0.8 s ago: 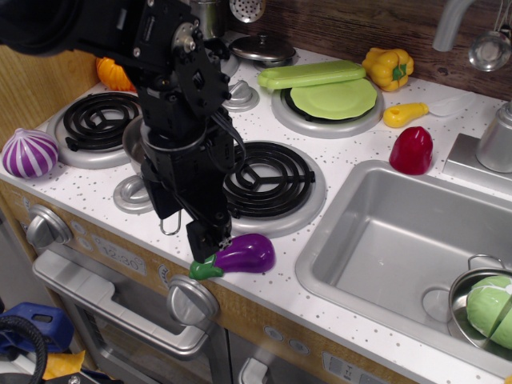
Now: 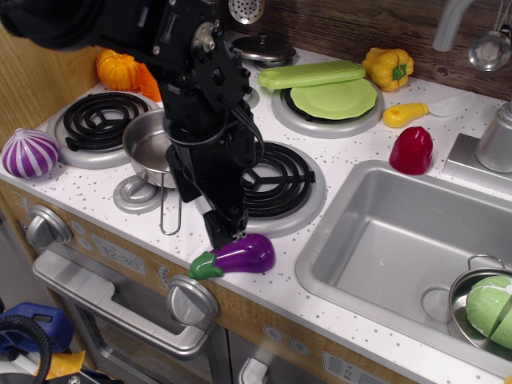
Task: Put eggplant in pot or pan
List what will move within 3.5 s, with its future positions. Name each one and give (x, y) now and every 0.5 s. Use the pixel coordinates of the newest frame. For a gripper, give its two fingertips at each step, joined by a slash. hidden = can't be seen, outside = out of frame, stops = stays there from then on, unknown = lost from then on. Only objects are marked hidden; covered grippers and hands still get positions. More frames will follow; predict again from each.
purple toy eggplant: (237, 256) (237, 256) (237, 256) (240, 260) (242, 262) (206, 194) (167, 152) (149, 140)
black robot gripper: (225, 244)/(190, 198) (232, 258)/(201, 214) (238, 273)/(212, 230) (246, 276)/(225, 242) (250, 278)/(233, 250) (214, 210)/(199, 183) (171, 168)/(161, 142) (150, 155)/(144, 130)

